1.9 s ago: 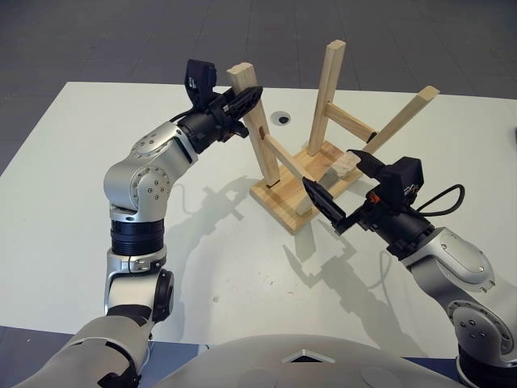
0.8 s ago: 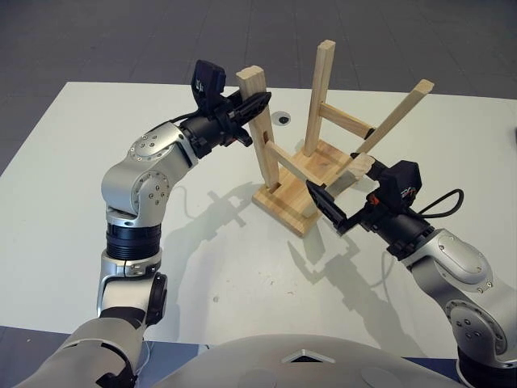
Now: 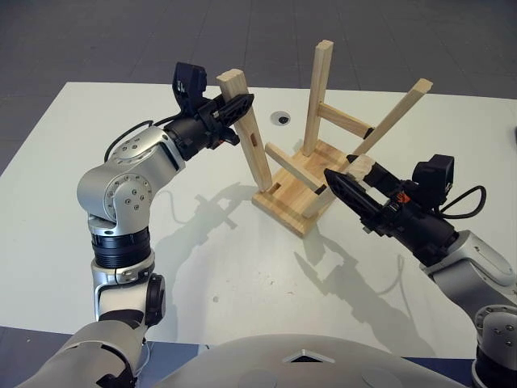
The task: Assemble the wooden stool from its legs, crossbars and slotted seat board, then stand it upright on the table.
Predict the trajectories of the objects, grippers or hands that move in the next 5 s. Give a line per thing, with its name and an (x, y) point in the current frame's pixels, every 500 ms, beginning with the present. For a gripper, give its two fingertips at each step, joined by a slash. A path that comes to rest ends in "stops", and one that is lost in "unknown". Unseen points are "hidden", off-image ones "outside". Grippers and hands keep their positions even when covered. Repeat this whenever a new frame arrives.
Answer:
left gripper: (254, 95)/(238, 91) (260, 96)/(243, 91) (266, 99)/(248, 93) (266, 105)/(249, 98) (266, 109)/(249, 101) (264, 104)/(246, 97) (267, 104)/(249, 97) (263, 96)/(245, 90) (254, 95)/(238, 89) (261, 97)/(244, 91) (265, 99)/(248, 93)

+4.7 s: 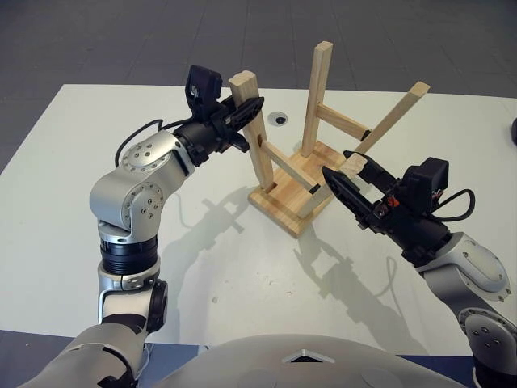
left gripper: (264, 98)/(246, 92) (266, 100)/(249, 93) (268, 101)/(250, 95) (270, 114)/(252, 106) (267, 114)/(249, 106) (268, 107)/(250, 100) (270, 100)/(252, 93) (271, 106)/(253, 97) (273, 105)/(254, 96) stops

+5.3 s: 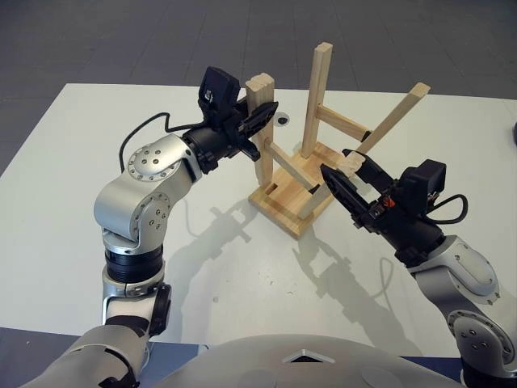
wooden stool leg: (263, 132) (262, 134) (261, 138) (259, 147) (260, 153) (264, 153) (264, 150) (263, 148) (263, 148) (263, 149) (259, 155)
wooden stool leg: (330, 184) (330, 184) (330, 185) (332, 186) (341, 186) (350, 184) (349, 183) stops
wooden stool leg: (315, 100) (315, 100) (314, 101) (309, 103) (304, 104) (303, 101) (304, 98) (305, 96) (306, 96) (305, 97) (298, 100)
wooden stool leg: (380, 132) (379, 132) (377, 132) (374, 131) (371, 127) (373, 121) (373, 119) (374, 117) (375, 117) (374, 117) (367, 118)
wooden crossbar with black tape: (292, 167) (291, 167) (291, 168) (291, 173) (296, 177) (302, 177) (302, 175) (301, 173) (301, 173) (301, 174) (297, 177)
wooden crossbar with black tape: (343, 124) (343, 124) (342, 124) (338, 124) (334, 123) (335, 119) (335, 117) (336, 115) (337, 115) (336, 115) (330, 117)
left gripper: (278, 103)/(258, 95) (271, 102)/(253, 96) (270, 106)/(252, 101) (266, 118)/(249, 113) (275, 125)/(252, 120) (291, 104)/(263, 99) (299, 55)/(277, 51) (305, 15)/(290, 13) (303, 15)/(294, 15) outside (276, 61)/(269, 61)
right gripper: (321, 165)/(343, 150) (321, 163)/(343, 149) (321, 163)/(343, 149) (323, 164)/(344, 150) (329, 160)/(354, 146) (339, 136)/(368, 126) (354, 99)/(376, 94) (365, 71)/(379, 71) (366, 63)/(374, 63) (389, 23)/(401, 23) (359, 122)/(368, 120)

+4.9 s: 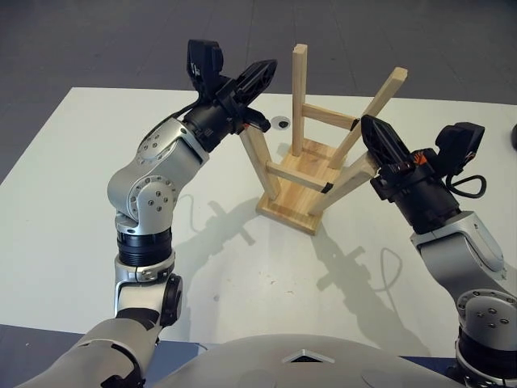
slotted wooden seat board: (301, 185) (295, 185) (290, 183) (289, 181) (289, 181) (289, 182) (289, 182) (289, 182) (289, 182) (290, 186) (290, 195)
wooden stool leg: (261, 155) (252, 152) (242, 139) (237, 118) (240, 117) (247, 112) (251, 108) (251, 108) (251, 108) (254, 110) (259, 116)
wooden stool leg: (347, 182) (337, 182) (307, 179) (261, 173) (260, 172) (250, 165) (243, 161) (243, 161) (243, 161) (244, 153) (245, 132)
wooden stool leg: (299, 100) (295, 98) (302, 98) (324, 101) (327, 102) (337, 108) (343, 111) (343, 111) (343, 111) (344, 115) (348, 126)
wooden stool leg: (368, 118) (364, 117) (362, 127) (365, 147) (366, 150) (362, 159) (359, 165) (359, 165) (359, 165) (362, 160) (367, 147)
wooden crossbar with black tape: (299, 177) (291, 175) (272, 164) (248, 145) (249, 144) (250, 137) (250, 133) (250, 133) (250, 133) (252, 132) (257, 129)
wooden crossbar with black tape: (330, 117) (326, 116) (327, 120) (337, 131) (339, 132) (341, 138) (343, 141) (343, 141) (343, 141) (344, 141) (348, 141)
left gripper: (276, 61)/(269, 61) outside outside outside (209, 42)/(180, 51) (218, 82)/(189, 82) (228, 118)/(202, 110) (241, 148)/(221, 135) (254, 177)/(241, 159) (262, 192)/(253, 173) (262, 185)/(255, 171)
right gripper: (363, 116)/(368, 116) (346, 147)/(366, 140) (317, 179)/(350, 161) (322, 182)/(356, 164) (352, 129)/(385, 126) (348, 145)/(382, 140) (343, 160)/(374, 152) (335, 172)/(360, 163) (327, 185)/(346, 174) (325, 191)/(340, 180) (332, 187)/(346, 178)

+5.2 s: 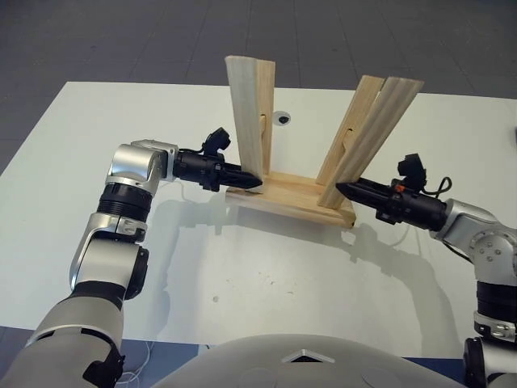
slotted wooden seat board: (291, 199) (298, 200) (305, 201) (305, 201) (305, 200) (304, 202) (320, 173) (347, 122) (347, 107) (382, 105) (425, 97)
wooden stool leg: (262, 118) (272, 141) (280, 160) (280, 160) (280, 160) (281, 162) (279, 160) (276, 157) (274, 152) (299, 142) (334, 127)
wooden stool leg: (246, 124) (266, 121) (282, 118) (282, 118) (282, 118) (282, 119) hidden hidden (291, 125) (332, 112) (376, 103)
wooden stool leg: (350, 131) (351, 159) (352, 182) (352, 182) (352, 182) (352, 184) (356, 184) (364, 182) (368, 185) (381, 189) (405, 181)
wooden stool leg: (369, 142) (372, 144) (375, 145) (374, 145) (374, 145) (376, 148) hidden hidden hidden hidden (446, 153)
wooden crossbar with black tape: (258, 128) hidden hidden hidden hidden hidden hidden hidden hidden (326, 125) (355, 119)
wooden crossbar with black tape: (350, 141) hidden hidden hidden hidden hidden hidden hidden hidden hidden (426, 168)
left gripper: (263, 183)/(255, 171) (266, 166)/(259, 161) (266, 157)/(259, 155) (256, 182)/(248, 160) (253, 198)/(248, 171) (255, 198)/(251, 179) (257, 166)/(252, 157) (260, 116)/(252, 120) (268, 90)/(257, 101) (273, 69)/(262, 81) (257, 20)/(243, 46)
right gripper: (335, 185)/(349, 178) (358, 168)/(367, 166) (373, 166)/(381, 164) (357, 222)/(377, 199) (341, 238)/(368, 213) (336, 231)/(361, 217) (367, 188)/(383, 187) (418, 120)/(422, 133) (429, 99)/(426, 119) (464, 110)/(456, 130) (492, 107)/(473, 138)

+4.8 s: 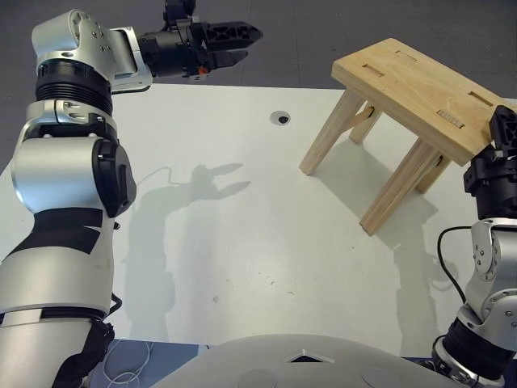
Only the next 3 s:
slotted wooden seat board: (424, 97) (426, 97) (425, 95) (405, 89) (426, 91) stops
wooden stool leg: (334, 127) (334, 127) (334, 126) (319, 123) (336, 121) stops
wooden stool leg: (376, 103) (376, 103) (376, 103) (361, 90) (377, 96) stops
wooden stool leg: (405, 180) (405, 181) (404, 179) (394, 178) (410, 178) (414, 178) (414, 178)
wooden stool leg: (446, 153) (447, 153) (445, 151) (435, 142) (451, 147) stops
wooden crossbar with black tape: (355, 120) (355, 119) (355, 119) (338, 112) (356, 113) stops
wooden crossbar with black tape: (426, 168) (427, 169) (425, 167) (414, 166) (430, 167) (416, 200) (413, 209)
left gripper: (263, 34)/(248, 53) (249, 0)/(235, 34) (253, 28)/(238, 58) (257, 35)/(239, 62) (260, 44)/(239, 65) (252, 34)/(234, 60) (238, 6)/(206, 12)
right gripper: (498, 106)/(486, 129) (481, 108)/(454, 152) (485, 112)/(457, 141) (455, 118)/(440, 144) (478, 119)/(458, 148) (494, 107)/(468, 151) (513, 115)/(489, 153)

